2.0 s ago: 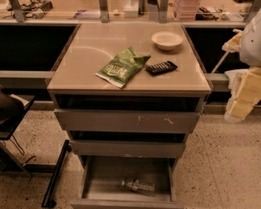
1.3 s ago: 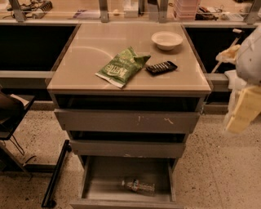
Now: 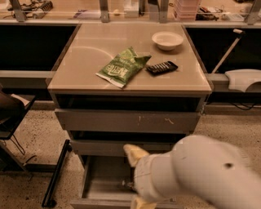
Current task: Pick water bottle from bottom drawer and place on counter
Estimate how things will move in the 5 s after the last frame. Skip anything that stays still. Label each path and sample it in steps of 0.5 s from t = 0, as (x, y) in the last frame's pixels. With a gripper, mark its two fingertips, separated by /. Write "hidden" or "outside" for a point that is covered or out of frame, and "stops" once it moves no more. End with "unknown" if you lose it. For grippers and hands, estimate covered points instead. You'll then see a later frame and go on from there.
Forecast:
robot gripper: (137, 207)/(126, 147) (139, 207)/(131, 153) (141, 207)/(135, 159) (155, 207)/(151, 154) (158, 205)/(156, 148) (151, 202)/(151, 149) (140, 187)/(145, 143) (138, 189)/(142, 148) (136, 192)/(140, 152) (133, 193)/(137, 156) (129, 191)/(135, 158)

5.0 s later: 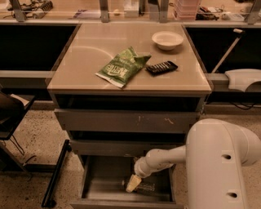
clear plastic water bottle: (139, 186) (139, 186) (139, 186) (139, 186) (139, 186) (139, 187) (139, 188) (140, 187) (140, 184) (142, 179) (151, 169)
robot gripper: (129, 191)/(135, 158) (130, 190)/(139, 160) (132, 190)/(142, 162) (134, 190)/(145, 164) (137, 193)/(148, 167) (138, 198)/(146, 172) (139, 200)/(146, 174) (140, 195)/(144, 181) (140, 192)/(145, 181) (143, 187)/(148, 177) (150, 177)/(157, 167)

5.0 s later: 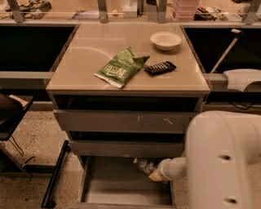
clear plastic water bottle: (151, 169) (163, 159) (168, 156) (176, 158) (195, 151) (213, 145) (221, 147) (219, 123) (216, 79) (213, 39) (210, 32)
robot gripper: (150, 177)/(157, 167) (160, 167)/(170, 156) (165, 164)/(176, 152) (173, 167)/(185, 154) (191, 163)/(207, 148) (207, 157)/(225, 142) (213, 159)/(233, 144) (210, 135)/(230, 120) (207, 92)/(227, 78) (203, 53)/(224, 40) (200, 46)/(221, 32)

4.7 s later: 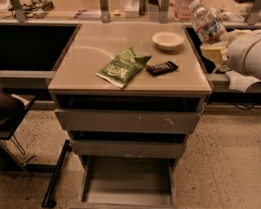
clear plastic water bottle: (212, 36) (210, 30) (199, 26) (188, 29) (184, 43) (177, 52) (169, 39) (165, 28) (166, 28) (169, 36) (170, 39)
robot gripper: (201, 49)/(222, 36) (200, 44)/(220, 31) (189, 40)/(208, 30) (179, 43)/(195, 37) (174, 54)/(189, 48) (167, 61)/(181, 54) (159, 49)/(173, 43) (154, 37)/(168, 32) (156, 35)/(171, 31) (158, 42)/(173, 39) (159, 44)/(173, 41)

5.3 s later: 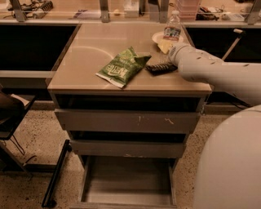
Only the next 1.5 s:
clear plastic water bottle: (170, 40) (173, 40) (180, 53) (180, 53)
robot gripper: (159, 44)/(173, 41) (159, 45)/(175, 41) (150, 42)/(186, 36) (150, 42)/(186, 36)

